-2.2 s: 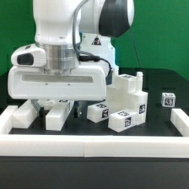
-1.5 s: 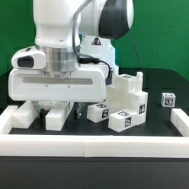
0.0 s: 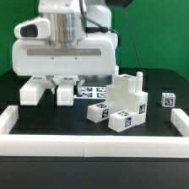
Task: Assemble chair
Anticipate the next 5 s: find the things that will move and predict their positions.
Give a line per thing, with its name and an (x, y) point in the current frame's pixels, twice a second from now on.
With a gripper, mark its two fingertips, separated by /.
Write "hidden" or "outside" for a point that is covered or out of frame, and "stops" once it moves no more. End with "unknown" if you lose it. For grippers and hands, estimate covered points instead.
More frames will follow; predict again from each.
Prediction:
white chair back: (51, 85) (49, 77) (52, 73) (67, 63) (89, 52) (113, 55) (113, 56) (118, 58) (126, 59) (126, 61) (128, 63)
gripper: (59, 94)/(72, 94) (57, 84)/(71, 83) (56, 82)/(70, 83) (65, 70)/(77, 71) (83, 57)/(94, 58) (109, 60)/(121, 62) (109, 62)/(121, 64) (112, 64)/(124, 66) (121, 65)/(133, 67) (121, 67)/(132, 69) (123, 69)/(135, 71)

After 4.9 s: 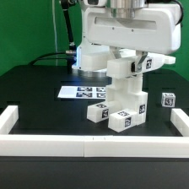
white chair back: (126, 62) (132, 63) (132, 63) (134, 64) (133, 63) (132, 61) (132, 63) (132, 64) (134, 64) (137, 65) (137, 67)
white chair seat with pegs: (121, 104) (121, 104) (121, 104) (121, 104) (121, 104) (121, 104) (121, 104) (121, 104) (123, 104) (125, 103) (127, 103)
gripper: (122, 68)/(134, 71) (129, 70)/(141, 72) (129, 69)/(141, 72) (131, 70)/(144, 72) (131, 66)/(143, 68) (130, 66)/(142, 68) (129, 69)/(141, 71) (129, 70)/(141, 72) (130, 70)/(142, 72) (131, 70)/(143, 72) (134, 72)/(146, 74)

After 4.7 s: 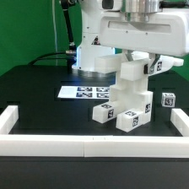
white chair back: (138, 65) (136, 70) (133, 77) (131, 81) (130, 82) (128, 83) stops
white chair seat with pegs: (126, 103) (126, 103) (124, 103) (122, 103) stops
gripper: (134, 70)/(146, 73) (134, 76)/(146, 78) (131, 84)/(143, 86) (130, 89)/(142, 92) (130, 89)/(142, 92) (123, 88)/(149, 94) (122, 88)/(150, 94) (122, 84)/(151, 89) (128, 69)/(158, 73) (141, 59)/(170, 61) (145, 60)/(174, 62)

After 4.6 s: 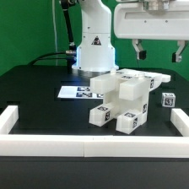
white chair back: (128, 83) (128, 83) (128, 83) (128, 83) (128, 83) (127, 83) (126, 83) (121, 85) (116, 86) (110, 88) (104, 90)
white chair seat with pegs: (122, 105) (122, 105) (122, 105) (122, 105) (122, 105) (121, 105) (120, 105) (115, 107) (110, 110) (103, 112) (97, 115)
gripper: (145, 59)/(173, 61) (146, 60)/(174, 62) (160, 63)/(185, 66) (163, 62)/(187, 65) (167, 65)/outside (166, 75)/outside (158, 78)/(183, 83) (151, 79)/(177, 84) (148, 81)/(173, 86) (145, 82)/(171, 87) (138, 85)/(164, 90)

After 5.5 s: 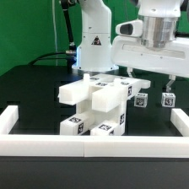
white tagged cube nut: (168, 100) (168, 100) (168, 100) (168, 100) (168, 100) (168, 100) (168, 100) (169, 100) (170, 100) (171, 99) (170, 84)
gripper: (137, 86)/(163, 91) (148, 84)/(174, 89) (156, 83)/(182, 87) (164, 86)/outside (167, 86)/outside (162, 90)/(187, 91) (160, 95)/(186, 97) (161, 99)/(186, 100) (163, 101)/(182, 102) (165, 101)/(176, 101) (168, 86)/(179, 86)

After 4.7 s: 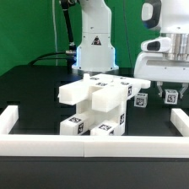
white tagged cube nut: (171, 97) (169, 76) (164, 73) (158, 67) (153, 61) (140, 63) (126, 64) (116, 69) (115, 70) (117, 71) (120, 73)
gripper: (166, 98)/(177, 98) (164, 77)/(175, 78) (159, 74)/(171, 74) (148, 66)/(161, 66) (146, 64)/(159, 63) (122, 66)/(136, 66) (120, 65)/(134, 65) (106, 71)/(121, 71) (107, 73)/(121, 72) (109, 74)/(123, 74) (112, 76)/(126, 75)

